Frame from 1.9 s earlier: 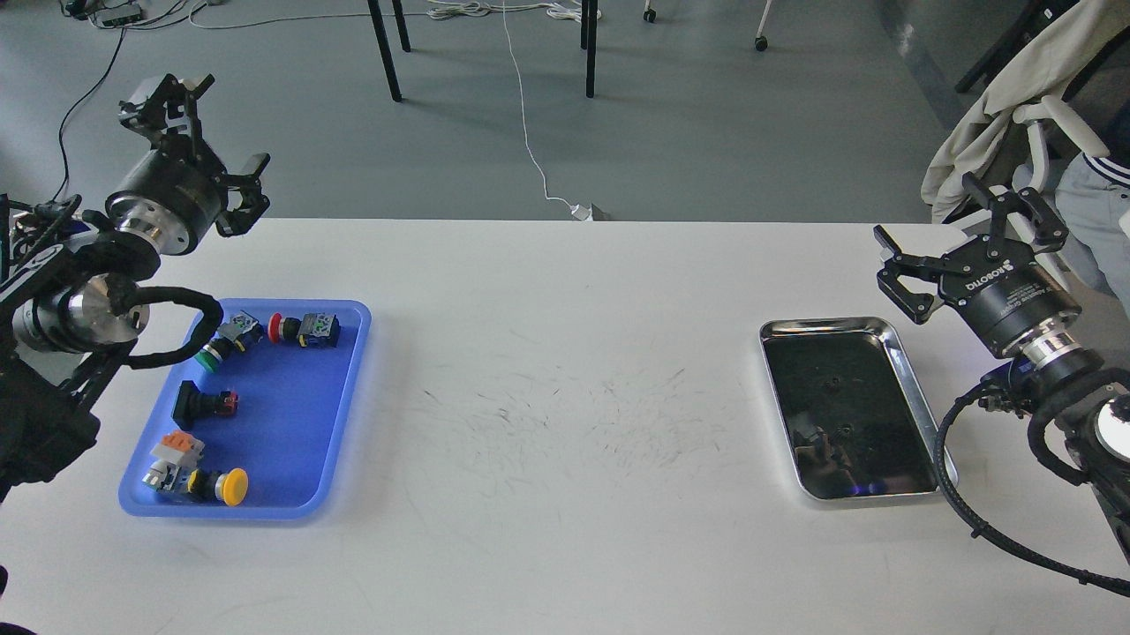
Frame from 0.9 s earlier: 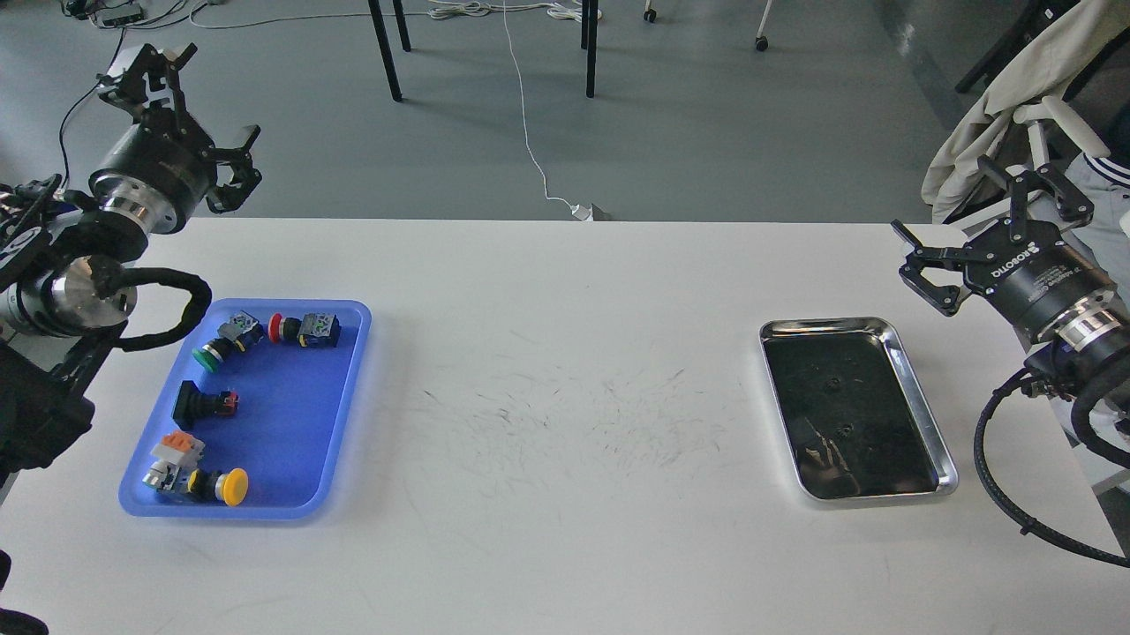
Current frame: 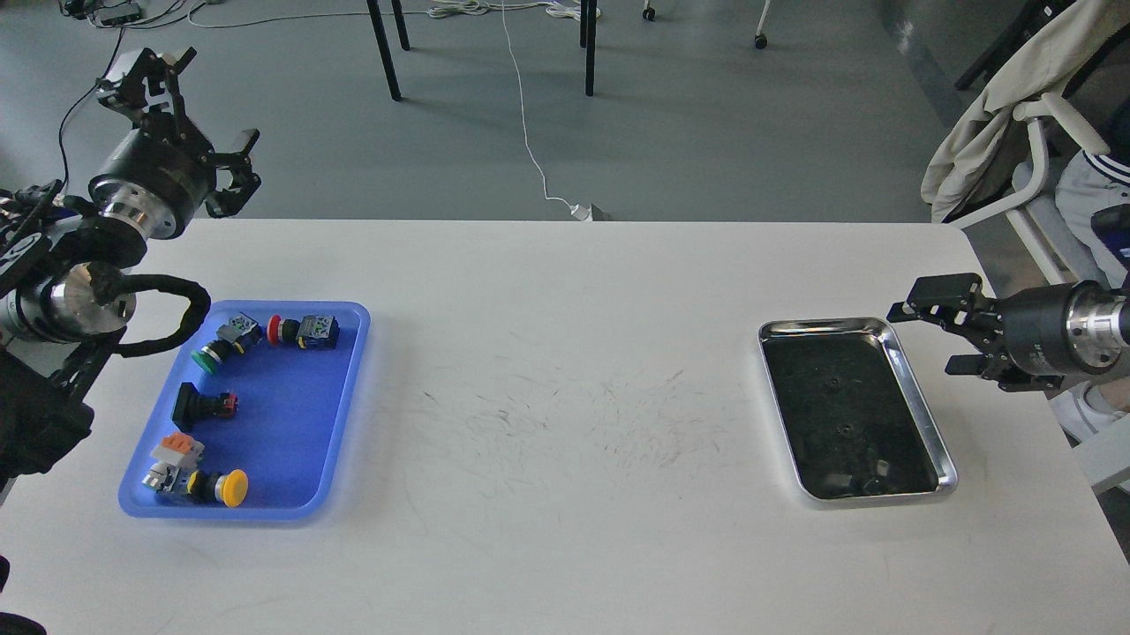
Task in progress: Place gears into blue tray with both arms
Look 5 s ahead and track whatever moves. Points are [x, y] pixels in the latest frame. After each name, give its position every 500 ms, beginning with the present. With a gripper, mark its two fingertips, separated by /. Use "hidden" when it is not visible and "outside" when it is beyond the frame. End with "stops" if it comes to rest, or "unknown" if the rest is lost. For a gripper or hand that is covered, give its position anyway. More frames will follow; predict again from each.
small black gear: [832, 383] [832, 383] [832, 383] [829, 382] [804, 372] [620, 296] [518, 297] [507, 359] [524, 410] [532, 435] [533, 439]
robot's left gripper: [184, 58]/[247, 131] [175, 61]/[238, 133] [169, 61]/[231, 133] [162, 58]/[225, 131] [152, 57]/[216, 130] [142, 55]/[207, 129] [119, 48]/[186, 123] [117, 48]/[183, 124] [118, 49]/[185, 124] [123, 53]/[188, 128] [135, 69]/[195, 143]
robot's right gripper: [891, 315]/[946, 361] [840, 354]/[907, 373] [816, 375]/[879, 386] [820, 384]/[849, 386] [835, 383]/[836, 383] [722, 276]/[723, 276] [504, 286]/[505, 287] [505, 368]/[508, 370] [521, 401]/[536, 409] [508, 410]/[565, 439] [450, 268]/[501, 317]

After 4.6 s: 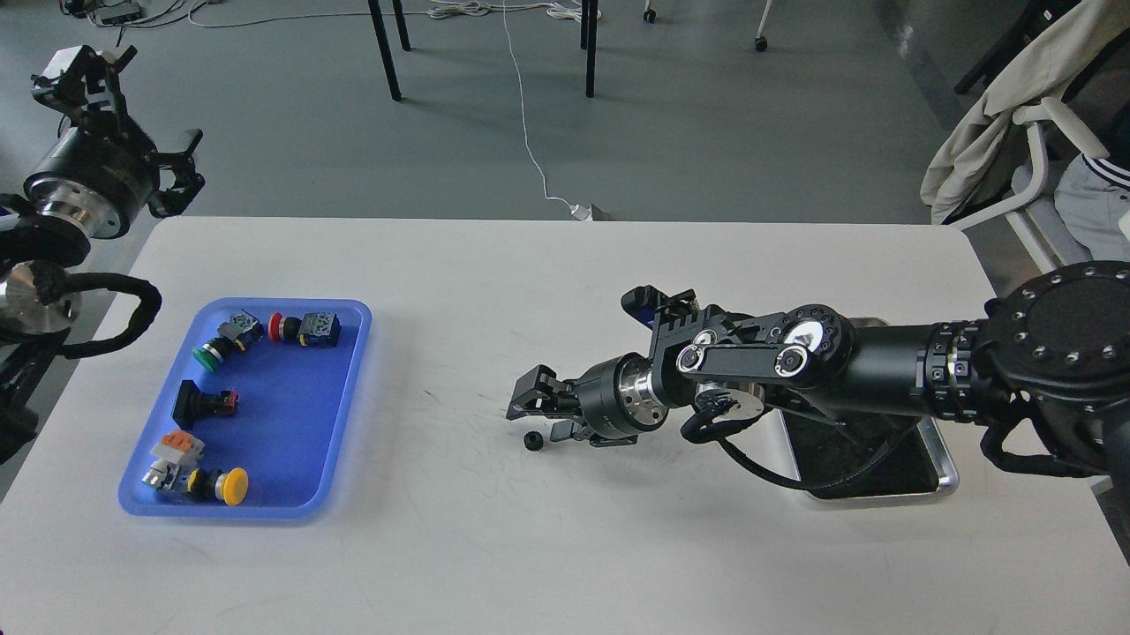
small black gear: [533, 439] [533, 439] [533, 439] hidden hidden hidden [533, 439] [532, 438] [329, 339] [277, 367] [277, 383]
robot's left gripper: [125, 56]/[190, 130] [139, 71]/[197, 145] [158, 78]/[212, 152] [225, 76]/[263, 154] [435, 253]/[393, 282] [579, 425]/[530, 378] [558, 454]/[525, 422] [532, 435]/[530, 433] [360, 312]/[356, 310] [270, 363]/[265, 362] [302, 375]/[240, 365]
robot's right gripper: [506, 400]/[563, 431] [447, 225]/[494, 282] [860, 45]/[806, 128] [1032, 136]/[944, 190] [1021, 144]/[937, 197] [1016, 148]/[933, 202] [1007, 150]/[925, 204] [1008, 149]/[926, 204] [1011, 147]/[929, 203] [1015, 147]/[933, 203] [1005, 154]/[925, 210]

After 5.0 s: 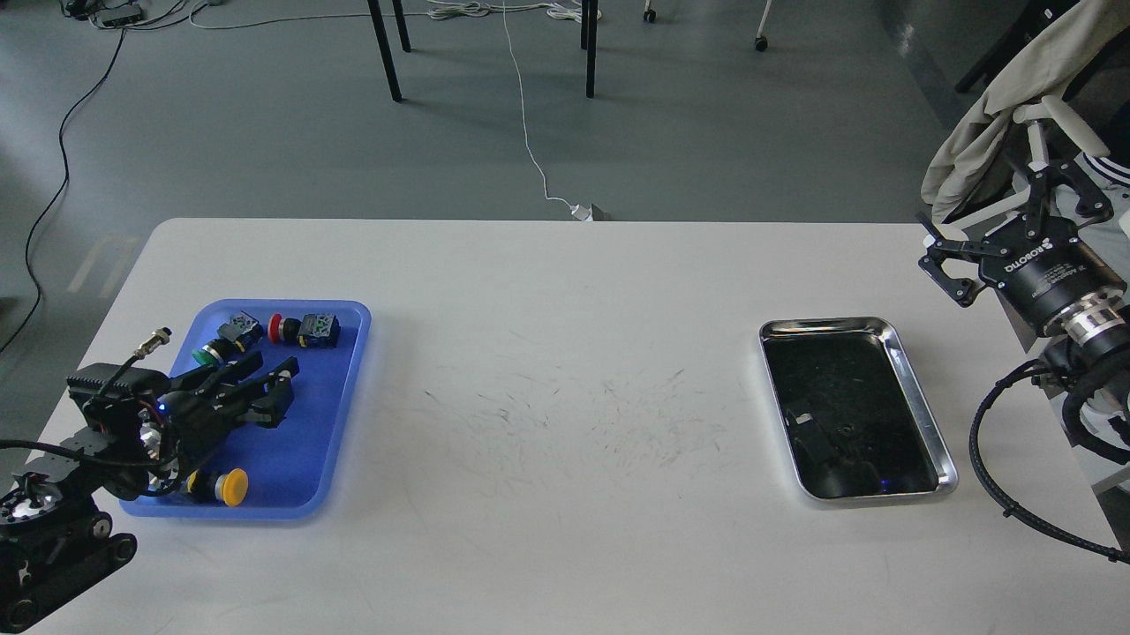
robot's left gripper: [303, 370]/[242, 360] [261, 118]/[224, 159] [337, 89]/[360, 163] [341, 102]/[366, 175] stops
robot's right gripper: [1005, 154]/[925, 210] [997, 99]/[918, 170] [797, 187]/[815, 256] [858, 392]/[925, 400] [813, 432]/[874, 435] [824, 440]/[849, 439] [834, 430]/[835, 430] [792, 338]/[793, 338] [794, 320]/[862, 318] [814, 399]/[880, 394] [798, 413]/[857, 404]

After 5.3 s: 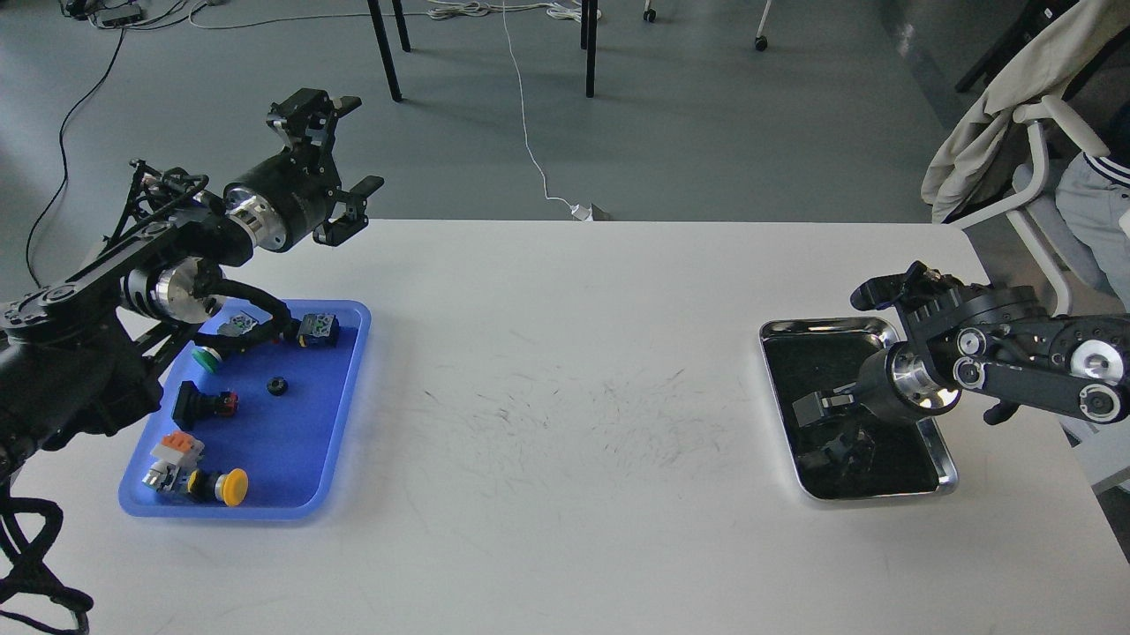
small black gear: [830, 425] [816, 415] [727, 309] [636, 315] [556, 378] [493, 433] [501, 448] stops
robot's left gripper: [350, 104]/[374, 177] [348, 105]/[372, 177] [344, 103]/[369, 175] [342, 102]/[367, 174] [335, 101]/[361, 174] [337, 100]/[363, 173] [338, 101]/[364, 173] [336, 97]/[362, 170] [319, 92]/[345, 165] [294, 71]/[304, 146] [453, 313]/[402, 314]
robot's right gripper: [810, 416]/[845, 410] [815, 409]/[816, 409] [746, 274]/[747, 274] [490, 350]/[492, 350] [497, 381]/[499, 381] [497, 428]/[501, 430] [492, 433]/[514, 441] [485, 416]/[538, 437] [430, 252]/[478, 299] [862, 42]/[802, 119] [982, 141]/[900, 193]

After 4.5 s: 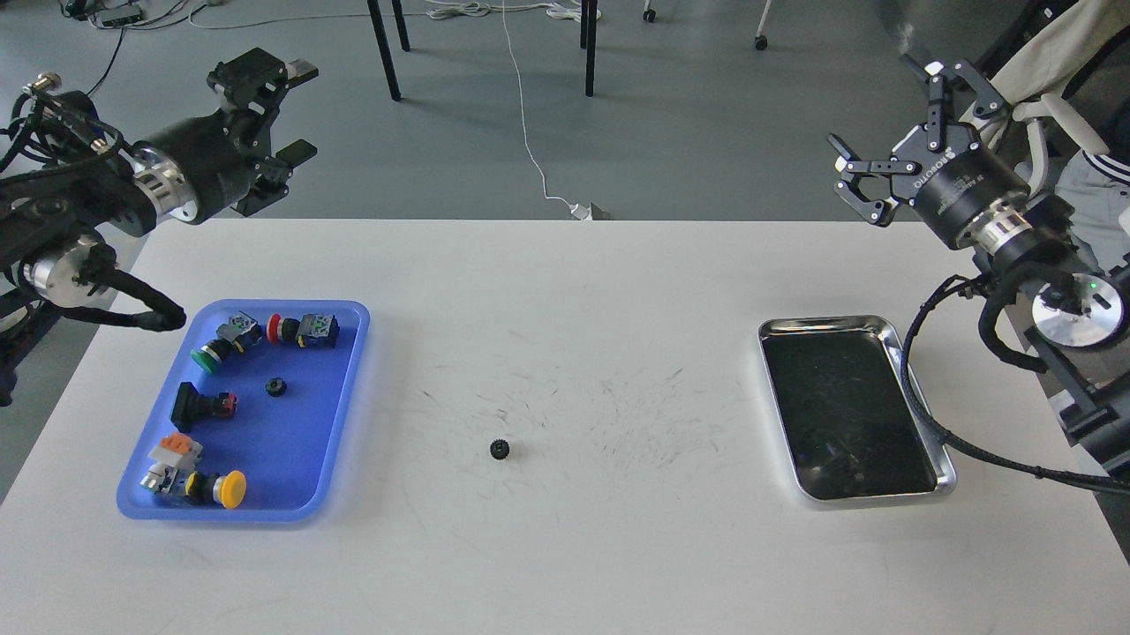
small black gear: [503, 448] [503, 448] [503, 448] [503, 448] [498, 445] [487, 434] [355, 409] [268, 421] [264, 428] stops
robot's left gripper: [301, 70]/[306, 145] [469, 339]/[416, 330] [504, 466]/[461, 416] [515, 465]/[484, 431] [512, 456]/[496, 440] [490, 436]/[489, 435] [340, 356]/[339, 355] [271, 426]/[255, 420] [314, 381]/[252, 361] [293, 116]/[293, 182] [290, 93]/[334, 161]
robot's right gripper: [896, 60]/[829, 132] [978, 144]/[896, 195] [969, 164]/[889, 214] [971, 167]/[892, 218] [970, 168]/[892, 219] [971, 169]/[893, 220] [973, 166]/[894, 217] [976, 166]/[896, 217] [978, 165]/[897, 217] [980, 154]/[897, 206] [1000, 140]/[913, 190]

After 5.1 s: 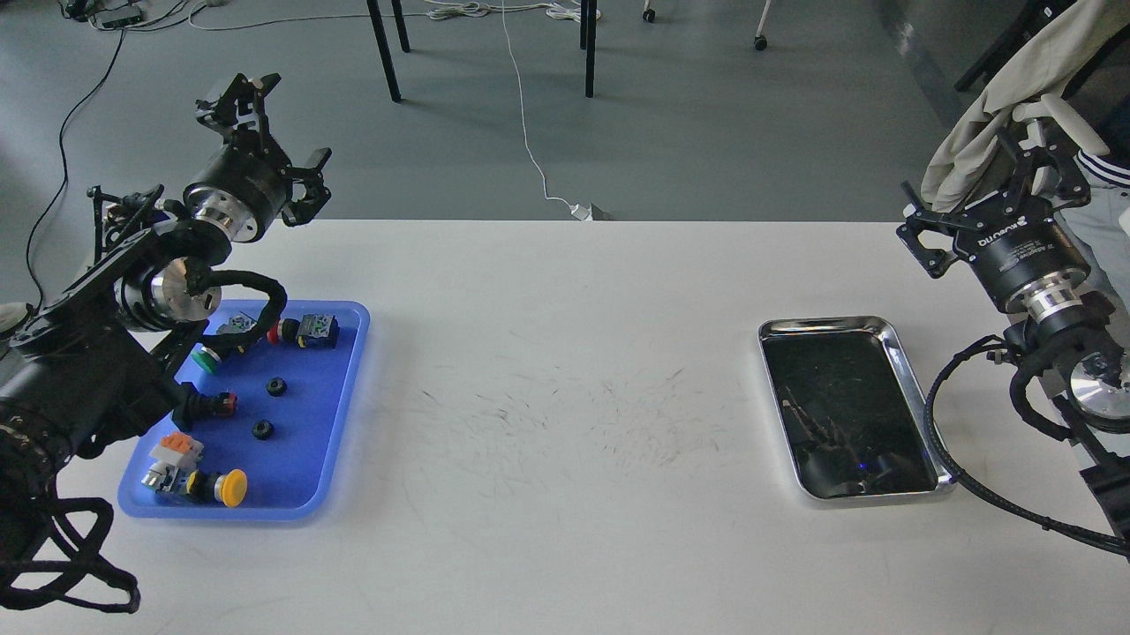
robot's left gripper: [270, 83]/[321, 150] [236, 109]/[296, 168] [233, 112]/[293, 171] [245, 112]/[305, 171] [249, 108]/[308, 167] [250, 108]/[309, 168] [247, 108]/[306, 168] [244, 107]/[303, 167] stops
robot's right gripper: [998, 131]/[911, 181] [979, 129]/[894, 179] [975, 131]/[890, 181] [971, 128]/[887, 179] [967, 125]/[882, 176] [967, 125]/[882, 176] [959, 125]/[875, 176] [957, 122]/[872, 173] stops

